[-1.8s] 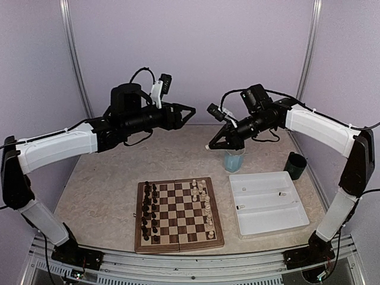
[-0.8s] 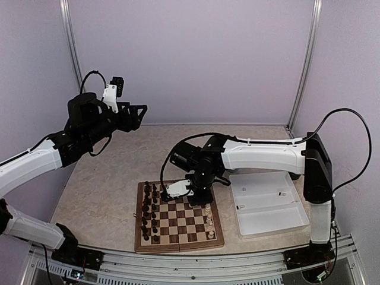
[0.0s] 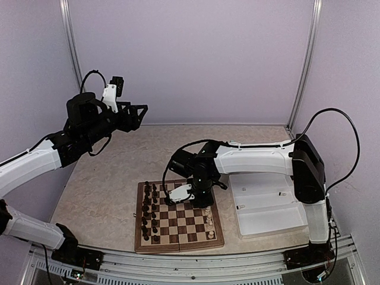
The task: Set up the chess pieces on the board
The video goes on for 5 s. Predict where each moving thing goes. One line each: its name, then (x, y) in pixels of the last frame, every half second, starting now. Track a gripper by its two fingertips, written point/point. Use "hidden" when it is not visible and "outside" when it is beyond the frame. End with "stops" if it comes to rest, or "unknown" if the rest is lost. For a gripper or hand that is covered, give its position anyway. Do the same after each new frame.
white chess pawn: (240, 207) (240, 207) (240, 207) (240, 207) (240, 207) (240, 207) hidden hidden (246, 125) stops
robot's left gripper: (129, 104)/(146, 107) (130, 105)/(147, 107) (138, 110)/(155, 114) (178, 127)/(194, 133) (195, 131)/(211, 138) (195, 133)/(210, 140) (195, 132)/(210, 139) (210, 126)/(226, 132) (232, 125)/(247, 131) (237, 125)/(249, 131) (235, 126)/(247, 131)
robot's right gripper: (197, 206)/(196, 204) (197, 209)/(196, 202) (201, 195)/(199, 188) (251, 185)/(252, 180) (249, 205)/(248, 199) (239, 210)/(238, 205) (238, 197)/(238, 194) (243, 136)/(243, 136) (245, 122)/(244, 123) stops

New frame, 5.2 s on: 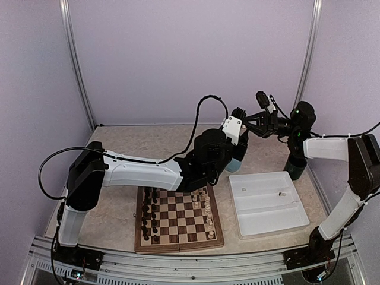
white chess pawn: (244, 126) (243, 127) (241, 127) (236, 125) (214, 174) (195, 194) (177, 201) (159, 208) hidden hidden hidden
robot's left gripper: (235, 126)/(247, 131) (236, 127)/(248, 132) (239, 129)/(244, 131) (233, 125)/(237, 126) (208, 141)/(211, 142) (196, 189)/(199, 191) (175, 181)/(183, 185) (164, 202)/(177, 203) (156, 207)/(172, 207) stops
robot's right gripper: (242, 122)/(241, 123) (241, 123)/(241, 124) (241, 123)/(240, 124) (244, 124)/(241, 128) (254, 129)/(252, 132) (256, 131)/(254, 134) (256, 133)/(255, 133) (246, 145)/(246, 143) stops

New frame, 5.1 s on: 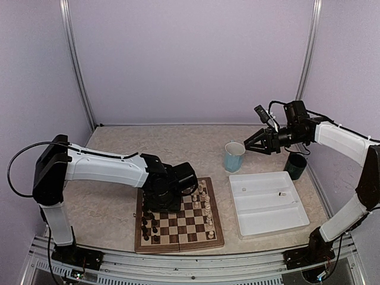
robot's left gripper: (161, 208)/(175, 209) (159, 201)/(174, 203) (155, 202)/(171, 204) (157, 204)/(172, 207) (166, 205)/(180, 208) (169, 202)/(184, 205) (136, 158)/(154, 156) (112, 143)/(126, 136) (110, 144)/(124, 138) (111, 145)/(125, 138) (114, 147)/(129, 140)
robot's right gripper: (246, 147)/(245, 144) (245, 148)/(244, 144) (245, 148)/(244, 144) (245, 148)/(244, 145) (245, 149)/(244, 145) (240, 154)/(239, 151) (201, 179)/(201, 173) (176, 192)/(174, 185) (174, 205)/(171, 198) (173, 205)/(172, 197) (169, 201)/(167, 191)

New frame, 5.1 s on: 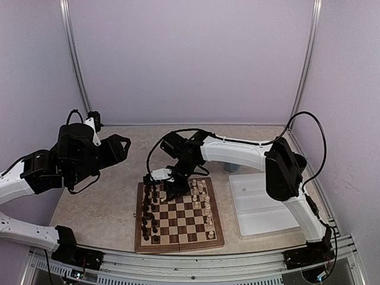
white chess pawn: (164, 199) (168, 181) (172, 162) (174, 147) (176, 150) (179, 156) hidden hidden hidden hidden hidden
robot's left gripper: (115, 147)/(129, 141) (115, 147)/(130, 141) (117, 147)/(131, 141) (152, 147)/(161, 142) (172, 152)/(177, 149) (177, 152)/(179, 152) (188, 192)/(191, 193) (197, 205)/(199, 207) (200, 207)/(203, 208) (198, 210)/(200, 211) (198, 211)/(200, 212)
robot's right gripper: (168, 201)/(166, 192) (168, 203)/(166, 197) (173, 202)/(172, 200) (178, 151)/(178, 148) (178, 155)/(178, 152) (183, 160)/(182, 151) (243, 156)/(246, 149) (246, 154)/(251, 147) stops

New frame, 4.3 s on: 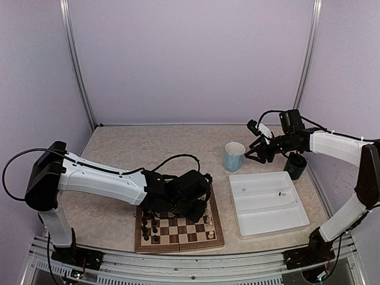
white chess pawn: (283, 194) (283, 194) (283, 194) (283, 194) (283, 194) (283, 194) (283, 194) (283, 194) (281, 195) (258, 170) (237, 156)
robot's left gripper: (199, 208)/(201, 210) (197, 211)/(199, 213) (199, 209)/(201, 211) (196, 209)/(201, 212) (193, 206)/(201, 211) (197, 150)/(212, 154) (208, 133)/(220, 135) (212, 141)/(224, 145) (213, 142)/(225, 146) (218, 146)/(228, 148) (228, 153)/(236, 152)
robot's right gripper: (246, 155)/(251, 147) (246, 155)/(251, 147) (246, 155)/(250, 147) (246, 155)/(250, 147) (248, 149)/(252, 141) (268, 161)/(271, 154) (282, 193)/(284, 187) (283, 197)/(284, 191) (283, 198)/(284, 194) (271, 177)/(271, 175) (238, 157)/(238, 155)

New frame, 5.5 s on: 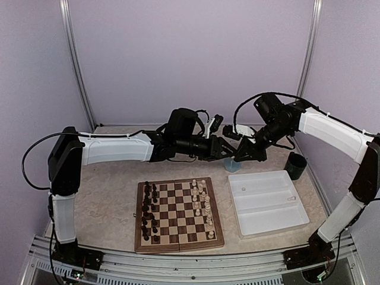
white chess pawn: (233, 157) (234, 156) (234, 146) (235, 128) (238, 122) (238, 123) hidden (218, 137) (202, 188) hidden hidden
robot's left gripper: (231, 154)/(236, 153) (231, 156)/(234, 155) (231, 150)/(233, 149) (230, 126)/(231, 125) (233, 123)/(234, 122) (234, 123)/(235, 122) (229, 124)/(234, 122) (179, 95)/(191, 96) (149, 116)/(162, 117) (146, 110)/(159, 112) (146, 110)/(159, 112)
robot's right gripper: (235, 160)/(235, 158) (235, 160)/(235, 157) (239, 142)/(242, 132) (246, 123)/(245, 126) (240, 122)/(238, 125) (239, 121)/(237, 123) (237, 119)/(237, 119) (222, 130)/(222, 129) (198, 199)/(198, 196) (200, 220)/(199, 217) (200, 220)/(199, 218)

